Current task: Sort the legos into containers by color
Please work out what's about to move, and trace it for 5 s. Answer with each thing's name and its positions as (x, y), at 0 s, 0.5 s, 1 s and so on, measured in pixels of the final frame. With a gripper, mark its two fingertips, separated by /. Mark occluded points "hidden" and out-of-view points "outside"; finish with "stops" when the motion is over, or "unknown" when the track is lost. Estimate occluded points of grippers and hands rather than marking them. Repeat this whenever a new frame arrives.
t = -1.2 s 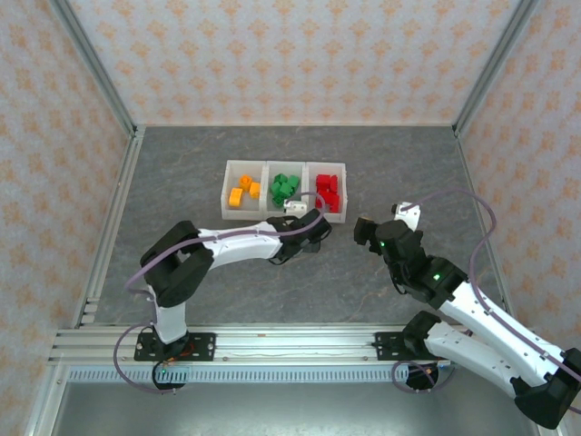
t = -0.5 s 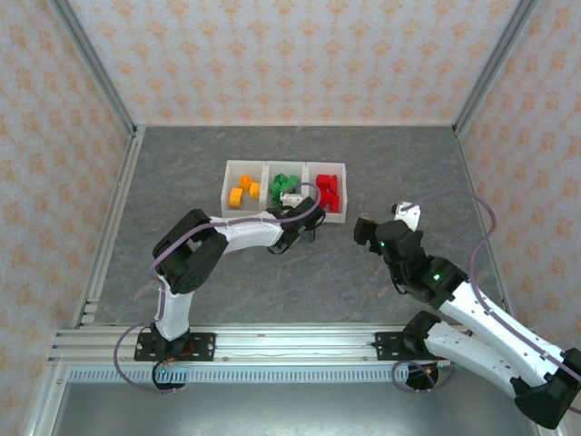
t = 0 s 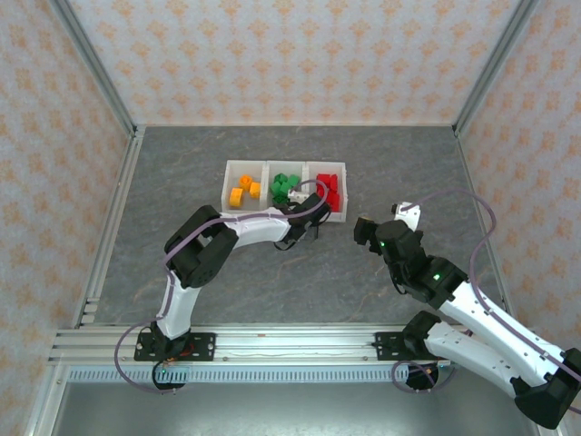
robot's left gripper: (286, 225)/(308, 226) (284, 228)/(299, 228) (262, 222)/(279, 222) (229, 184)/(245, 184) (233, 174)/(249, 174) (206, 161)/(239, 154) (180, 209)/(211, 199) (165, 223)/(197, 213) (166, 219)/(200, 213) (172, 193)/(202, 190) (168, 208)/(200, 204)
robot's right gripper: (365, 220)/(400, 227) (365, 220)/(400, 227) (365, 220)/(400, 227) (365, 220)/(400, 227) (365, 220)/(400, 227) (367, 219)/(401, 227) (367, 219)/(402, 223) (395, 208)/(428, 218) (406, 195)/(436, 208) stops

